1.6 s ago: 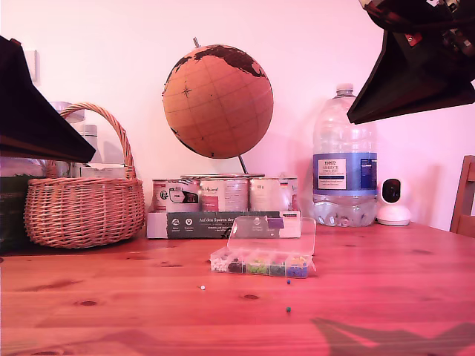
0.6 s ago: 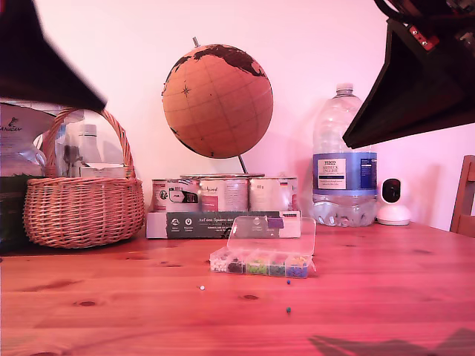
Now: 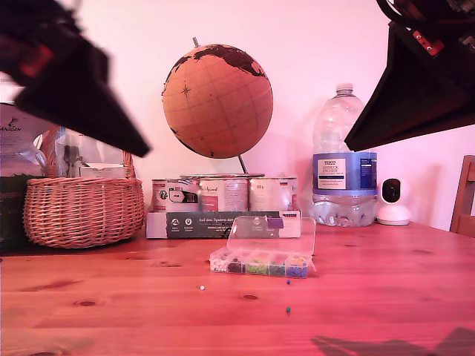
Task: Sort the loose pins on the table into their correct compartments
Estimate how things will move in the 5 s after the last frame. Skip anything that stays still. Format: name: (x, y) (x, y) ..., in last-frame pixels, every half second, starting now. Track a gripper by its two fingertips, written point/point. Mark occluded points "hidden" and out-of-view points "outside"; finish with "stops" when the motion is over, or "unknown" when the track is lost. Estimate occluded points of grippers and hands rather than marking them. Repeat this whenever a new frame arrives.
robot's left gripper: (147, 154)/(147, 155) (145, 227)/(139, 231) (179, 230)/(166, 237) (198, 224)/(187, 230) (218, 233)/(208, 239) (204, 252)/(192, 258) (203, 267)/(192, 273) (204, 278)/(192, 284) (204, 278)/(192, 284) (203, 282)/(191, 288) (201, 287)/(189, 293)
robot's right gripper: (348, 147)/(348, 147) (350, 150)/(351, 150) (350, 150)/(351, 150) (356, 159)/(357, 159) (356, 159)/(357, 159) (357, 159)/(357, 159) (358, 161)/(358, 161) stops

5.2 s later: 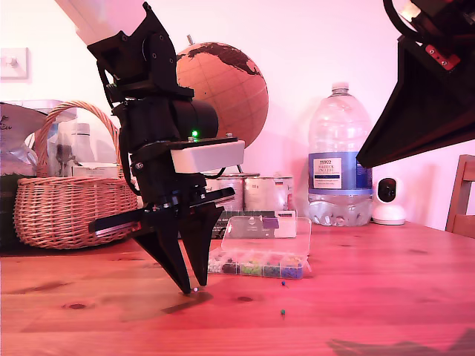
robot's left gripper: (203, 287)/(190, 293) (201, 288)/(192, 292) (198, 291)/(194, 293) (195, 291)/(194, 291) (194, 290)/(193, 291) (193, 287)/(192, 288) (206, 263)/(205, 263) (213, 239)/(213, 240) (220, 231)/(219, 231) (221, 234)/(220, 235) (218, 247)/(217, 247)

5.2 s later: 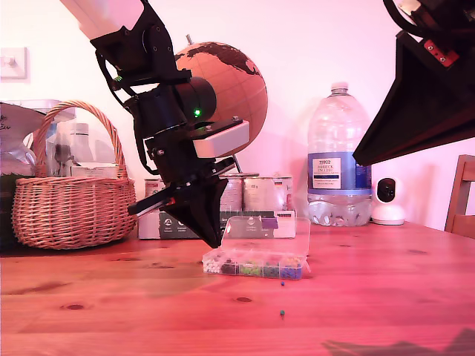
robot's left gripper: (219, 247)/(218, 247) (220, 246)/(217, 249) (223, 232)/(223, 232) (219, 143)/(219, 143) (234, 65)/(234, 65) (223, 79)/(223, 79) (199, 126)/(199, 126) (186, 182)/(186, 182) (169, 207)/(169, 207) stops
robot's right gripper: (356, 161)/(357, 162) (356, 161)/(357, 162) (356, 161)/(357, 161) (356, 161)/(357, 162) (376, 206)/(377, 206) (379, 163)/(380, 164) (374, 140)/(374, 140) (320, 210)/(322, 210) (277, 234)/(284, 236) (287, 281)/(296, 282) (282, 301)/(290, 303)

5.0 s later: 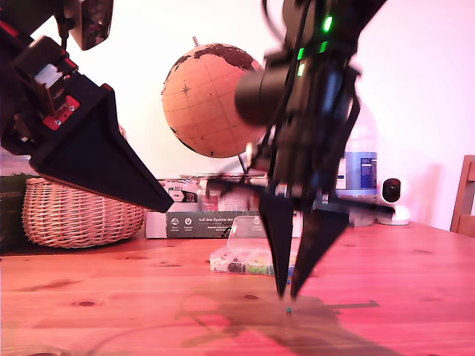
robot's right gripper: (282, 301)/(290, 303) (280, 304)/(288, 305) (283, 308)/(291, 309) (280, 311)/(288, 312) (273, 310)/(281, 311) (278, 317)/(286, 318) (278, 318)/(283, 318) (276, 316)/(277, 316) (265, 287)/(266, 287) (251, 233)/(252, 233) (255, 219)/(256, 219)

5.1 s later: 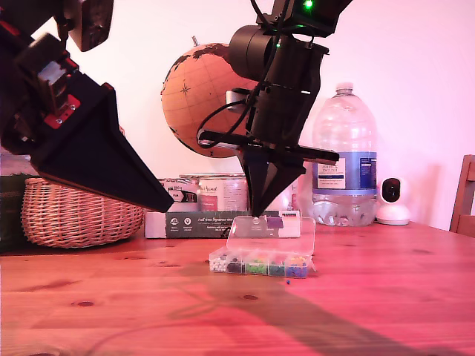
robot's right gripper: (255, 217)/(256, 217) (254, 246)/(255, 246) (257, 250)/(258, 250) (255, 250)/(260, 251) (264, 236)/(264, 236) (275, 241)/(276, 241) (275, 243)/(282, 242) (275, 265)/(282, 264) (282, 263)/(290, 262) (279, 264)/(288, 264) (281, 283)/(290, 282)

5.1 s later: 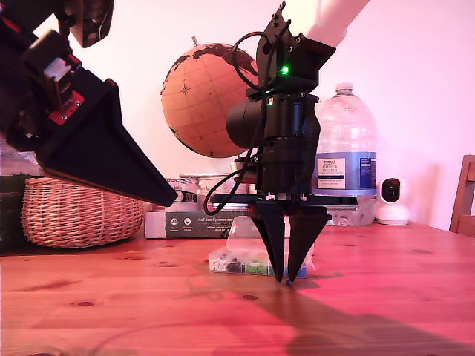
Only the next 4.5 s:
robot's right gripper: (281, 283)/(290, 282) (282, 283)/(291, 282) (282, 283)/(291, 282) (286, 282)/(294, 282) (287, 282)/(289, 282) (288, 282)/(289, 282) (292, 284)/(293, 284) (292, 280)/(293, 280) (287, 263)/(288, 263) (280, 262)/(291, 262)

